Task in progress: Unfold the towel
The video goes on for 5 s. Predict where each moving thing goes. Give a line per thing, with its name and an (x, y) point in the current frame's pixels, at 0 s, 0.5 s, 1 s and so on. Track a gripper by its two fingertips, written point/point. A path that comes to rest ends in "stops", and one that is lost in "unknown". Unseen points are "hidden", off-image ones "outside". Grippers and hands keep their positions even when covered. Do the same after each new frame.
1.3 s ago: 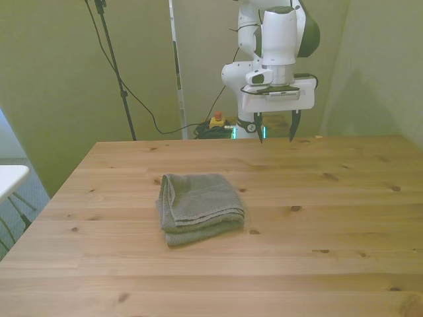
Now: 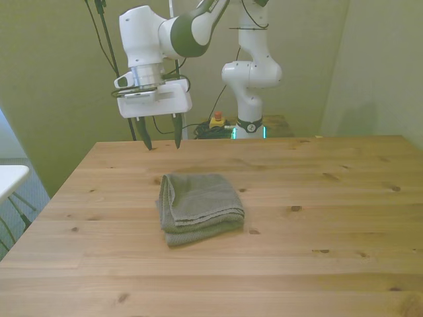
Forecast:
gray towel: (199, 207) (199, 207) (199, 207) (199, 207) (199, 207) (199, 207) (200, 207) (207, 206) (222, 204) (245, 202) (253, 199)
gripper: (151, 147)/(177, 145) (146, 168)/(171, 160) (154, 179)/(179, 168) (163, 194)/(188, 181) (163, 194)/(186, 183) (167, 191)/(181, 185) (174, 189)/(175, 189) (203, 172)/(203, 172) (260, 160)/(260, 160) (292, 163)/(292, 163) (299, 161)/(299, 161)

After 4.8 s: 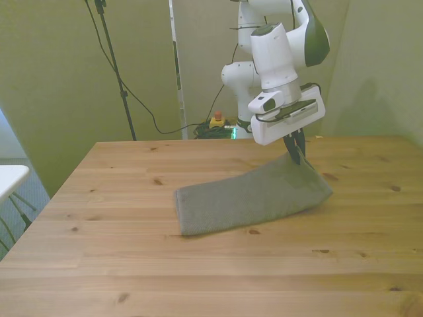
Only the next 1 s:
gripper: (299, 160)/(299, 160) (296, 162)/(301, 159) (257, 154)/(276, 151)

